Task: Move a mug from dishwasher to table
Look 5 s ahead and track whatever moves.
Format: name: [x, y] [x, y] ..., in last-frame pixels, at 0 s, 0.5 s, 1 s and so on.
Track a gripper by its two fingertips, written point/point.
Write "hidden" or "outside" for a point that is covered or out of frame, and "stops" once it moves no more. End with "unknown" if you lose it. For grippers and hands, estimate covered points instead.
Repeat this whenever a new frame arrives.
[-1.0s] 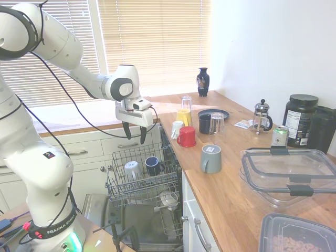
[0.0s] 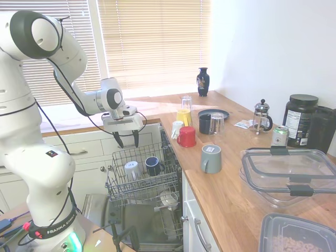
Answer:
white mug: [133, 171] [133, 171] [133, 171] [133, 171] [133, 171] [134, 171] [136, 170] [138, 170] [138, 170] [138, 170] [137, 162]
gripper: [137, 145]/[123, 146] [138, 153]/[125, 155] [140, 159]/[127, 162] [139, 170]/[126, 173] [139, 173]/[127, 176] [141, 174]/[129, 177] [144, 174]/[132, 176] [145, 174]/[135, 176] [141, 175]/[136, 175] [139, 175]/[138, 175] [138, 170]/[137, 170]

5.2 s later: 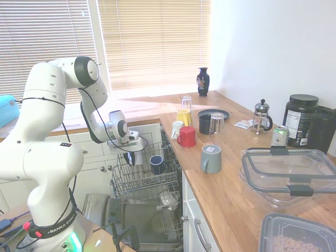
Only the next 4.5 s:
white mug: [136, 157] [135, 150] [136, 131] [142, 113] [153, 111] [165, 116] [169, 117] [171, 118] stops
gripper: [133, 164]/[132, 164] [131, 154]/[130, 155] [131, 135]/[130, 136] [136, 115]/[134, 115] [150, 107]/[148, 107] [162, 113]/[161, 113] [165, 119]/[164, 119] [167, 125]/[166, 125] stops

